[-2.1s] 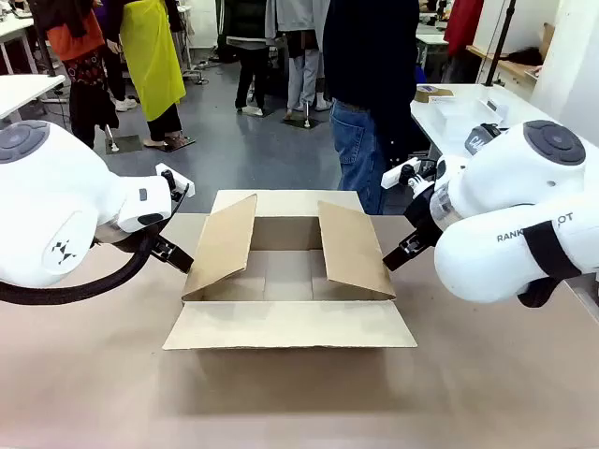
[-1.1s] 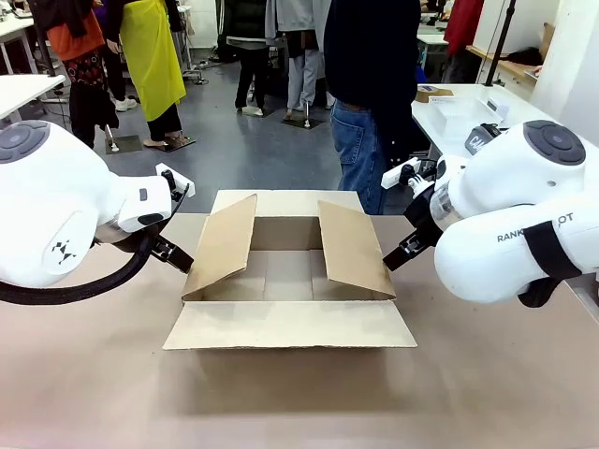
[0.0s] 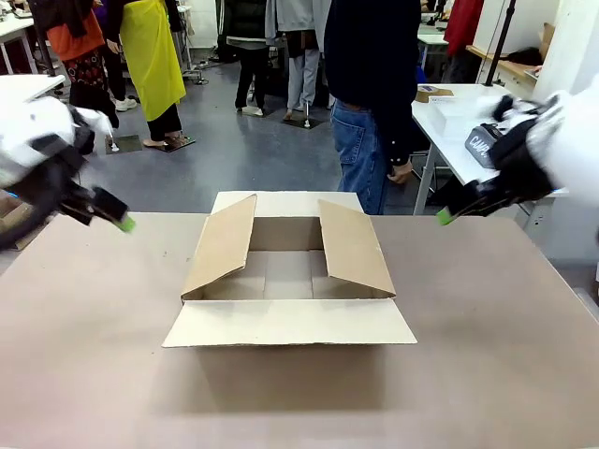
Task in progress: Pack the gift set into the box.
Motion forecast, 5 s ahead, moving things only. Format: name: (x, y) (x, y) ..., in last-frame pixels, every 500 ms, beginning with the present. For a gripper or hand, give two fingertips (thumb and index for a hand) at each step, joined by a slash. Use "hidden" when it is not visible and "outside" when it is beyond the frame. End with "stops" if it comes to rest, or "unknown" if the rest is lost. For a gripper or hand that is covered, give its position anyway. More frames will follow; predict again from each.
hand on the left: (409, 175)/(395, 181) (441, 152)/(436, 158) (474, 128)/(476, 134) (493, 114)/(501, 120) outside outside outside outside outside outside outside
robot's left gripper: (125, 225)/(88, 219) outside outside outside (143, 198)/(126, 222) (165, 214)/(143, 232) (227, 236)/(189, 245) (249, 221)/(199, 229) (271, 223)/(221, 228) (263, 242)/(213, 238) (255, 247)/(206, 241)
robot's right gripper: (484, 213)/(445, 216) (597, 192)/(594, 153) outside (595, 200)/(592, 161) (411, 205)/(381, 201) (402, 196)/(370, 195) (383, 220)/(341, 210) (376, 230)/(334, 220) (371, 235)/(329, 223) stops

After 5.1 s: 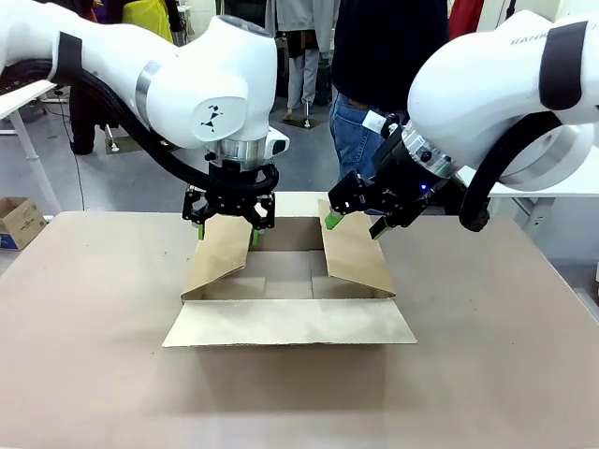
robot's left gripper: (254, 243)/(205, 238) (225, 225)/(174, 220) (188, 217)/(135, 218) (173, 225)/(124, 240) (179, 226)/(129, 238) stops
robot's right gripper: (371, 236)/(329, 225) (371, 236)/(329, 225) (371, 236)/(329, 225) (371, 236)/(329, 224) (371, 236)/(329, 225) (353, 230)/(304, 235) (357, 241)/(310, 247) (369, 239)/(324, 244) (418, 215)/(369, 218) (461, 227)/(409, 218) (455, 223)/(402, 217)

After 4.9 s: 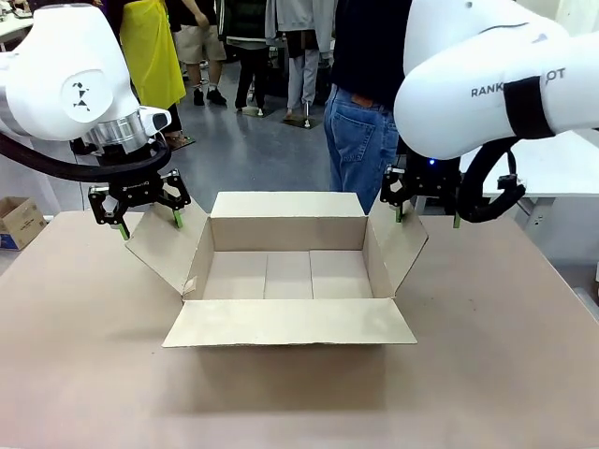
white plastic basket: hidden hidden hidden hidden hidden hidden (380, 135) (351, 142) (314, 150) (296, 180) (291, 224)
gray zippered pouch: hidden hidden hidden hidden hidden hidden (380, 126) (352, 131) (317, 136) (300, 167) (293, 215)
white rectangular case: hidden hidden hidden hidden hidden hidden (402, 136) (376, 144) (343, 156) (328, 190) (324, 241)
hand on the left: outside outside outside outside outside (389, 104)/(387, 120) (350, 116)/(351, 135) (306, 118)/(302, 134) (260, 117)/(250, 130) (244, 138)/(229, 150) (248, 174)/(228, 187)
hand on the right: outside outside outside outside outside outside outside outside (366, 127)/(375, 150) (358, 143)/(371, 169) (346, 170)/(364, 201)

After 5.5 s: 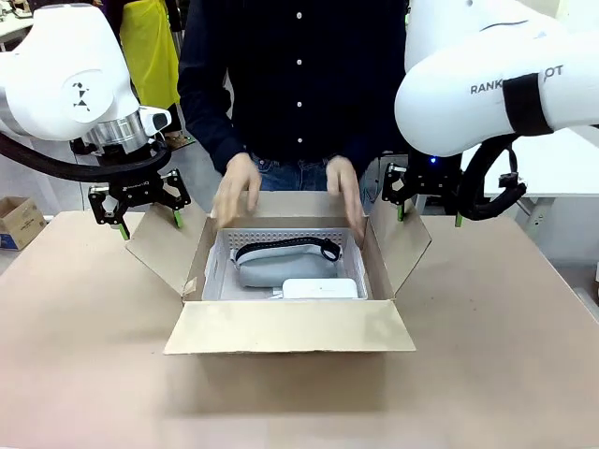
brown cardboard box: (289, 275) (289, 275) (289, 275) (289, 275) (289, 275) (289, 275) (289, 275) (289, 275) (289, 275) (297, 281) (297, 285)
hand on the left: (251, 210)/(226, 224) (275, 197)/(261, 213) outside outside outside (198, 193)/(205, 209) (195, 217)/(205, 243) (166, 247)/(172, 276) (208, 267)/(188, 303) (227, 244)/(193, 268) (242, 223)/(208, 233)
hand on the right: (333, 197)/(358, 234) (361, 205)/(369, 217) (365, 204)/(371, 218) (366, 208)/(373, 219) (390, 192)/(393, 208) (389, 194)/(393, 210) (349, 222)/(370, 234) (346, 221)/(367, 232) (338, 222)/(324, 219) (340, 236)/(344, 236) (342, 250)/(360, 259)
robot's left gripper: (178, 226)/(128, 237) (178, 226)/(128, 237) (131, 195)/(84, 218) (11, 187)/outside (6, 166)/outside (7, 172)/outside stops
robot's right gripper: (456, 223)/(404, 217) (456, 223)/(404, 217) (475, 212)/(422, 194) outside/(577, 236) (592, 261)/(547, 209) stops

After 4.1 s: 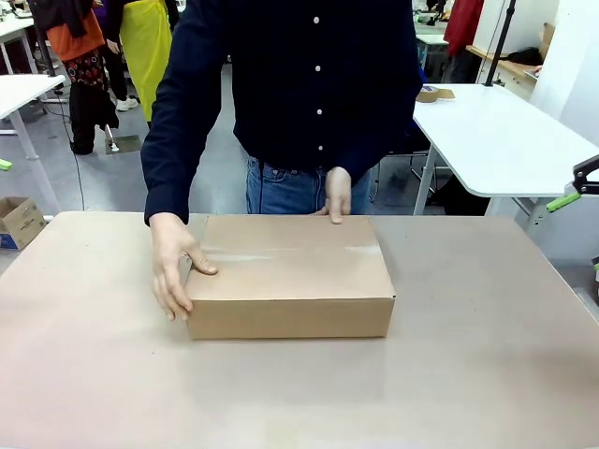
brown cardboard box: (289, 275) (299, 283) (296, 285) (291, 286) stops
hand on the left: (216, 271)/(191, 309) (229, 238)/(194, 257) (246, 220)/(212, 229) (260, 210)/(230, 216) (261, 210)/(228, 236) stops
hand on the right: (337, 223)/(315, 216) (341, 240)/(351, 241) (342, 252)/(360, 263) (340, 251)/(361, 271) (330, 214)/(352, 236) stops
robot's left gripper: (7, 172)/outside (7, 172)/outside (7, 172)/outside (7, 172)/outside (146, 169)/(133, 204) (199, 176)/(194, 203) (233, 171)/(235, 180) (233, 222)/(241, 220) (234, 215)/(241, 211) (251, 257)/(259, 229) (264, 272)/(267, 242)
robot's right gripper: (595, 263)/(551, 210) (595, 263)/(551, 210) (595, 263)/(551, 210) (595, 263)/(550, 210) (455, 217)/(412, 191) (387, 216)/(350, 202) (348, 213)/(328, 217) (339, 245)/(342, 262) (325, 235)/(330, 262) (312, 226)/(311, 255) (312, 242)/(313, 270)

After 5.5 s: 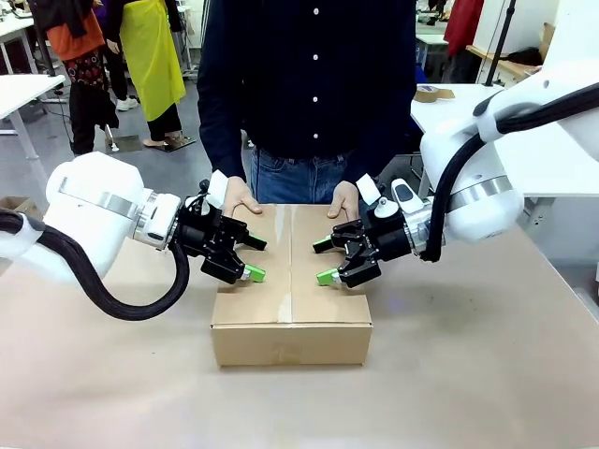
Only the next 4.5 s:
brown tape roll: (426, 94) (426, 94) (426, 94) (426, 94) (426, 94) (426, 94) (432, 91) (411, 85) (376, 97) (339, 114)
hand on the left: (260, 211)/(228, 236) (260, 211)/(228, 236) (260, 211)/(228, 236) (271, 199)/(260, 213) (336, 158)/(341, 162) (419, 102)/(426, 100) (427, 81)/(437, 78) (379, 96)/(386, 105) (341, 103)/(348, 117) (309, 107)/(316, 122)
hand on the right: (331, 216)/(353, 236) (331, 216)/(353, 236) (331, 216)/(353, 236) (332, 199)/(328, 213) (332, 197)/(324, 207) (341, 202)/(350, 210) (359, 170)/(370, 171) (386, 90)/(403, 85) (366, 80)/(381, 80) (334, 90)/(344, 98)

